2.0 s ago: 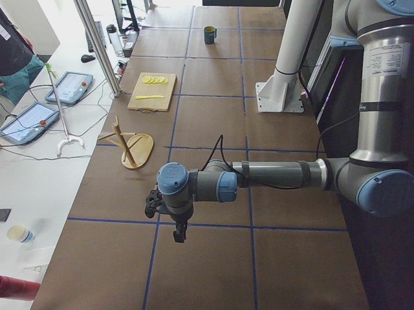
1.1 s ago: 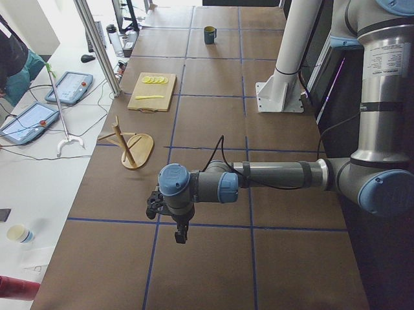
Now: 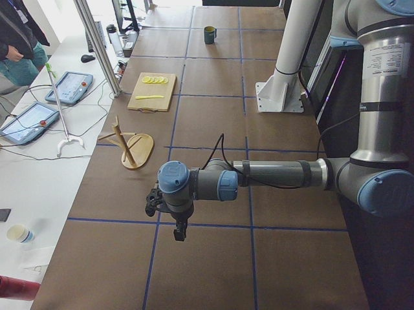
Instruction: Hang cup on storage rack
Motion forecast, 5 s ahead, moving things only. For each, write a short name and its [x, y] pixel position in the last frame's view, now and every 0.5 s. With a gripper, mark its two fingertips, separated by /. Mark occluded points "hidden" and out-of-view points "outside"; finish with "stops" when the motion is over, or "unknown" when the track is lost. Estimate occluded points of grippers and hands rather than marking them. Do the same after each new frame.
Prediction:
dark teal cup: [210, 35] [210, 35] [210, 35] [210, 35] [209, 35] [209, 34] [205, 36] [199, 39] [195, 46] [196, 61] [197, 77]
robot's right gripper: [204, 1]/outside [206, 10]/[206, 5] [207, 22]/[208, 16] [208, 27]/[208, 21] [209, 30]/[209, 24] [209, 30]/[209, 28] [208, 25]/[208, 25] [201, 20]/[201, 20] [199, 40]/[199, 40] [202, 62]/[203, 62] [204, 77]/[205, 77]

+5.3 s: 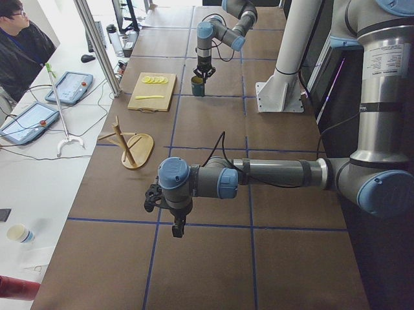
robot's left gripper: [181, 232]/[187, 209] [182, 233]/[187, 209] [181, 232]/[186, 209] [178, 216]/[184, 194] [187, 167]/[194, 149] [191, 124]/[199, 109] [187, 101]/[199, 89] [192, 96]/[204, 87] [202, 94]/[214, 85] [206, 98]/[217, 90] [204, 98]/[214, 91]
robot's right gripper: [205, 82]/[206, 82] [208, 84]/[209, 84] [205, 84]/[215, 83] [196, 70]/[211, 69] [186, 50]/[199, 48] [181, 36]/[192, 32] [181, 30]/[188, 23] [184, 26]/[186, 19] [186, 24]/[186, 17] stops

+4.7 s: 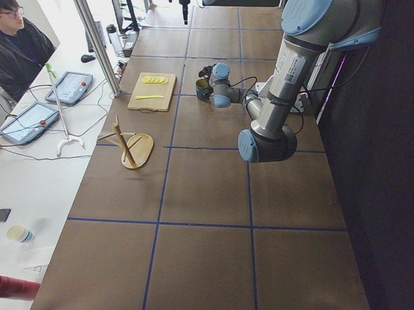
dark teal cup: [202, 90] [202, 88] [201, 86] [194, 79] [184, 76] [173, 74] [153, 78] [133, 83] [121, 90] [112, 99] [111, 101]
robot's left gripper: [205, 97]/[216, 90] [204, 98]/[213, 92] [207, 96]/[209, 94] [202, 88]/[204, 85] [188, 82]/[190, 79] [179, 79]/[179, 75] [157, 81]/[156, 77] [138, 86]/[137, 82] [126, 92]/[124, 88] [122, 93]/[119, 89] [120, 94]/[117, 92]
robot's right gripper: [187, 24]/[187, 17] [187, 24]/[187, 16] [187, 24]/[187, 16] [186, 22]/[186, 15] [186, 14]/[185, 7] [187, 8]/[186, 2] [187, 7]/[186, 2] stops

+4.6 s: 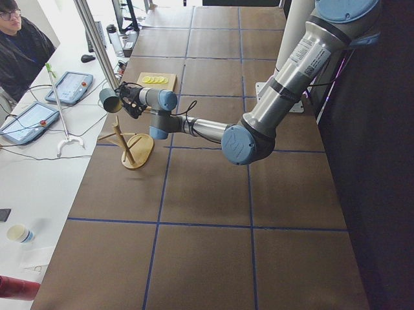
dark teal cup: [110, 101] [112, 102] [114, 103] [115, 104] [115, 107] [115, 110] [116, 113] [118, 115] [119, 117] stops
robot's left gripper: [121, 94]/[119, 90] [120, 94]/[117, 91] [125, 94]/[122, 92] [125, 95]/[122, 93] [123, 96]/[120, 95] [124, 102]/[121, 101] [125, 105]/[122, 105] [127, 107]/[123, 107] [127, 109]/[124, 108] stops

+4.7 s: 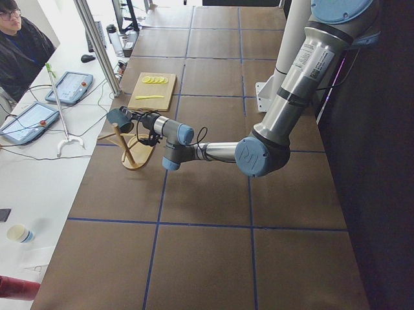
robot's left gripper: [128, 111]/[124, 111] [129, 112]/[123, 111] [134, 114]/[121, 112] [134, 114]/[119, 112] [134, 117]/[119, 114] [137, 117]/[120, 113] [129, 122]/[112, 110] [124, 140]/[115, 119] [117, 176]/[118, 153] [115, 214]/[122, 190] [130, 238]/[139, 215]
robot's right gripper: [186, 4]/outside [186, 4]/outside [186, 4]/outside [186, 4]/outside [186, 4]/outside [186, 4]/outside [186, 4]/outside [187, 1]/outside outside outside outside

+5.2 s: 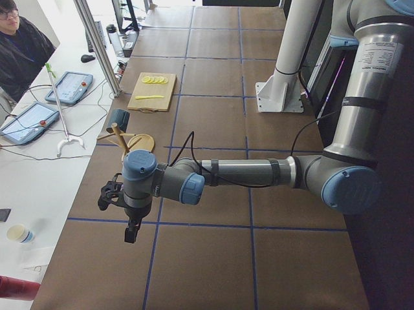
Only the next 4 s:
robot's left gripper: [138, 239]/[147, 215] [181, 228]/[185, 204] [199, 233]/[202, 209] [194, 235]/[198, 211] stops
robot's right gripper: [195, 0]/outside [198, 1]/outside [200, 2]/outside [201, 1]/outside [204, 2]/outside [209, 3]/outside stops

